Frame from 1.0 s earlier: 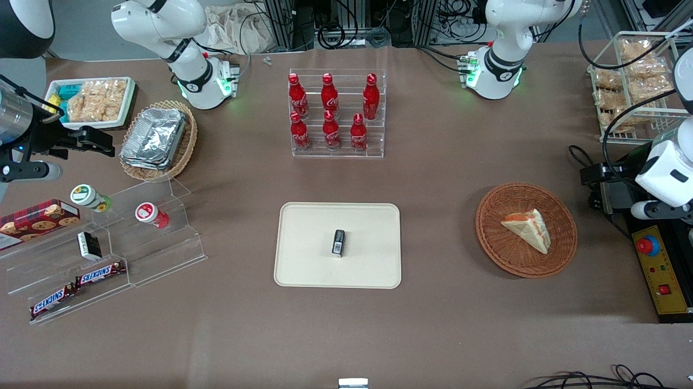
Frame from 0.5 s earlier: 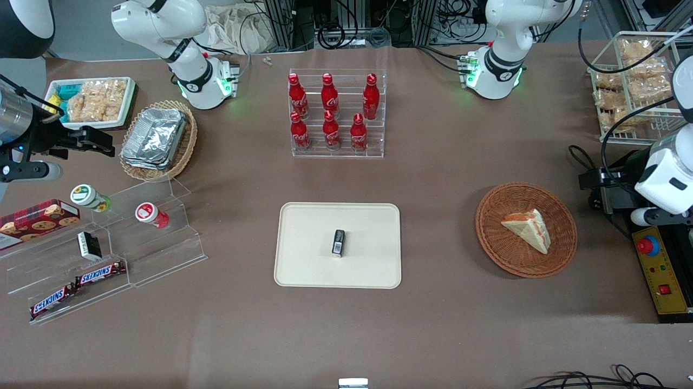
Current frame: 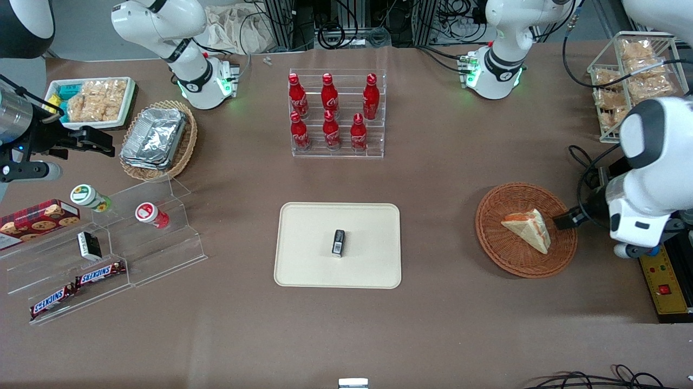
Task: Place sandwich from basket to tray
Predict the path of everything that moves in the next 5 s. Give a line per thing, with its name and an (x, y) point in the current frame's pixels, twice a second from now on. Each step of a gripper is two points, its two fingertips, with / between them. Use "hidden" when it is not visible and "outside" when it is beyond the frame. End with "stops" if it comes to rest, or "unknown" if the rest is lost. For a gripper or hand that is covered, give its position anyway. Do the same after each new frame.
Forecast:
triangular wrapped sandwich: (528, 230) (528, 230) (528, 230) (532, 232) (549, 229) (506, 235) (449, 244) (402, 247) (383, 249) hidden hidden
gripper: (559, 227)/(588, 209) (535, 239)/(552, 217) (525, 233)/(542, 212) (528, 232)/(536, 221) (545, 229)/(549, 223) (556, 220)/(562, 215) (468, 233)/(476, 232) (394, 241)/(401, 241) (381, 242)/(386, 242) (374, 246)/(397, 246) (405, 247)/(439, 243)

